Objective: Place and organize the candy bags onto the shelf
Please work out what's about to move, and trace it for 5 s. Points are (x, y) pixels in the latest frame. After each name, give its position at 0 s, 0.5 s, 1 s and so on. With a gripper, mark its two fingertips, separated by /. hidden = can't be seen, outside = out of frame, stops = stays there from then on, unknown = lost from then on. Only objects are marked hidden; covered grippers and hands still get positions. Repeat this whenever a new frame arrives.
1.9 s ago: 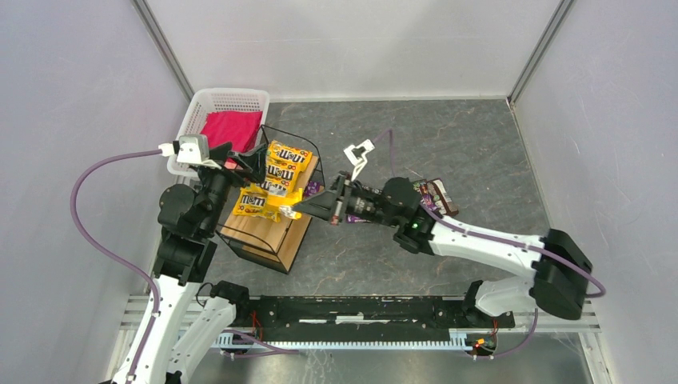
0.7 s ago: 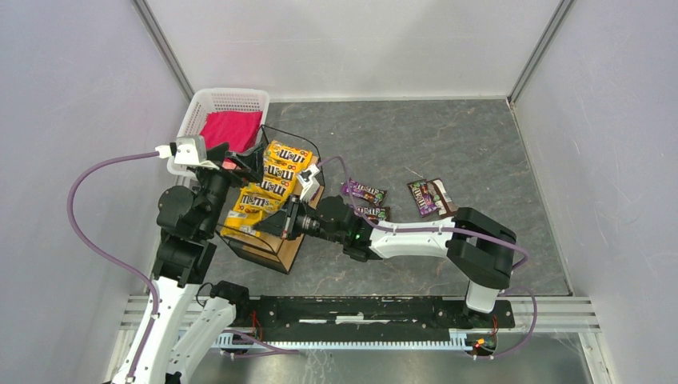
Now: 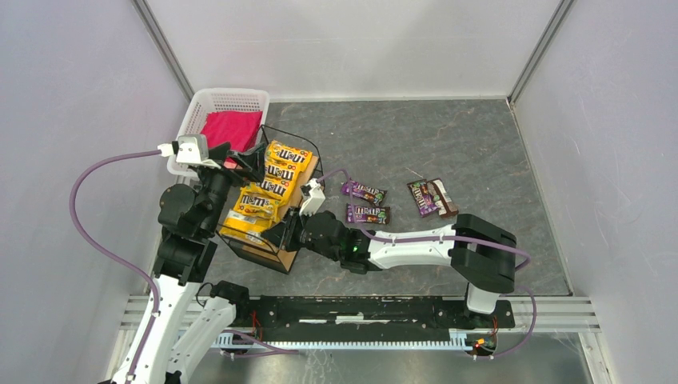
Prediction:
purple M&M's bag: (368, 214) (368, 214) (368, 214) (368, 214) (368, 214) (366, 215) (355, 215) (325, 204) (302, 208) stops
robot's left gripper: (231, 142)/(263, 142) (231, 142)/(263, 142) (236, 142)/(267, 142) (239, 142)/(270, 142) (241, 142)/(272, 143) (242, 142)/(273, 142) (244, 101)/(275, 99) (248, 102)/(278, 101) (244, 105)/(273, 104) (238, 103)/(265, 101) (241, 102)/(267, 101)
robot's right gripper: (263, 232)/(266, 231) (301, 230)/(316, 223) (385, 209)/(406, 205) (383, 213)/(395, 214) (382, 212)/(389, 214) (383, 217)/(383, 217) (369, 215)/(369, 215) (330, 200)/(330, 200) (310, 206)/(310, 206) stops

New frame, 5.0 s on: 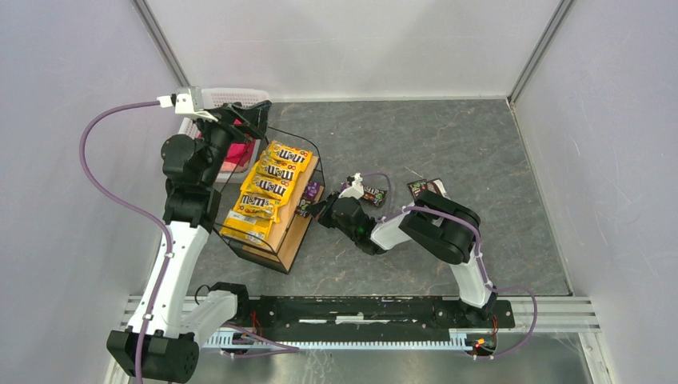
purple M&M's bag: (363, 192) (363, 192) (363, 192) (363, 192) (361, 192) (360, 196) (341, 225) (303, 220) (295, 217) stops
robot's right gripper: (309, 206)/(309, 206) (310, 205)/(320, 208) (354, 198)/(368, 197) (378, 201)/(390, 204) (374, 194)/(378, 196) (376, 201)/(376, 201) (360, 222)/(360, 222) (316, 218)/(316, 218) (300, 213)/(300, 213) stops

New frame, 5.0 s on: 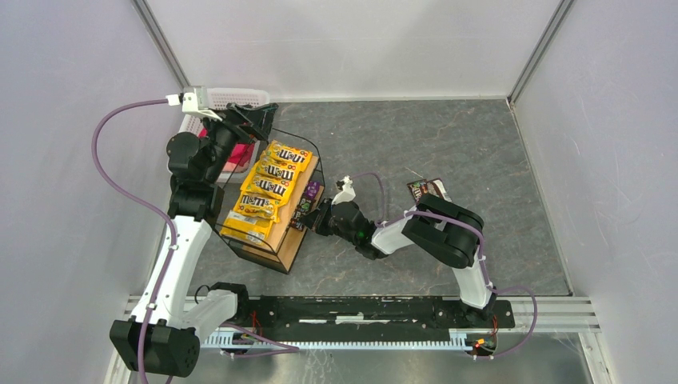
purple M&M's bag: (424, 198) (424, 198) (424, 198) (424, 198) (424, 198) (424, 198) (424, 198) (424, 198) (423, 198) (422, 194) (395, 208)
robot's right gripper: (301, 218)/(302, 218) (300, 219)/(306, 220) (301, 222)/(306, 223) (301, 222)/(306, 222) (333, 224)/(347, 220) (410, 214)/(427, 215) (424, 213)/(434, 219) (425, 209)/(432, 215) (426, 207)/(429, 210) (425, 201)/(425, 201) (388, 226)/(388, 226)

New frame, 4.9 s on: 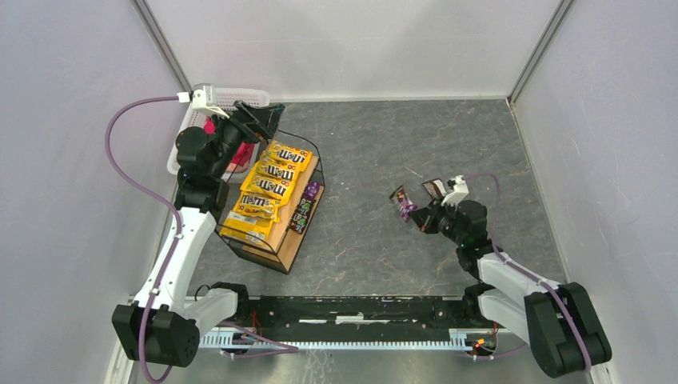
purple M&M's bag: (404, 204) (336, 240) (299, 237) (286, 234) stops
robot's right gripper: (408, 213)/(408, 213) (354, 249)/(354, 249) (305, 242)/(305, 242) (291, 235)/(291, 235) (292, 237)/(292, 237) (293, 236)/(298, 236) (307, 241)/(315, 239) (388, 223)/(408, 217) (439, 210)/(456, 218) (443, 208)/(460, 214) (431, 195)/(453, 193)

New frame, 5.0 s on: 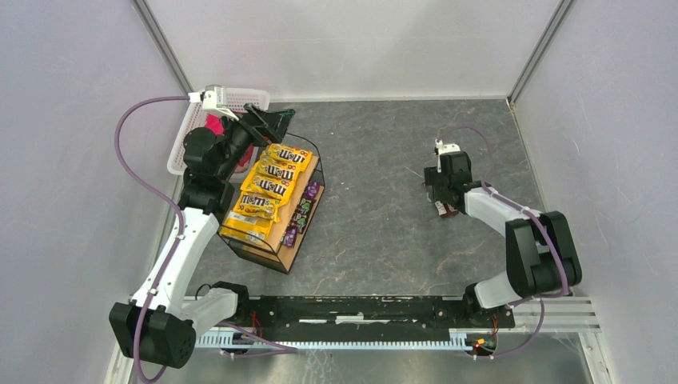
brown and purple M&M's bag: (441, 197) (440, 197) (430, 201) (360, 232) (343, 260) (343, 260) (343, 260) (343, 260) (343, 259) (336, 248) (331, 236)
robot's right gripper: (433, 194)/(454, 192) (432, 201)/(450, 196) (430, 200)/(434, 199) (361, 230)/(363, 230) (355, 223)/(364, 217) (355, 259)/(358, 239) (387, 275)/(377, 257) (371, 271)/(363, 260) (358, 269)/(354, 264) (351, 257)/(351, 257) (340, 243)/(340, 243)

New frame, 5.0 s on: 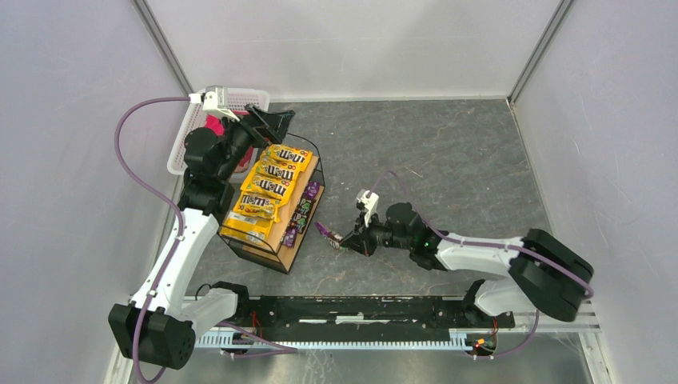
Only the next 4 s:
brown and purple M&M's bag: (331, 236) (308, 248) (285, 245) (274, 249) stops
robot's left gripper: (269, 113)/(291, 111) (269, 114)/(292, 112) (269, 114)/(292, 112) (269, 114)/(292, 112) (269, 114)/(292, 112) (269, 114)/(292, 112) (269, 114)/(292, 112) (254, 102)/(279, 100) (214, 101)/(241, 103)
robot's right gripper: (340, 243)/(340, 243) (322, 247)/(322, 247) (294, 241)/(294, 241) (283, 246)/(283, 246) (279, 248)/(282, 246) (292, 252)/(298, 246) (330, 237)/(348, 221) (408, 179)/(444, 166) (433, 165)/(472, 153)

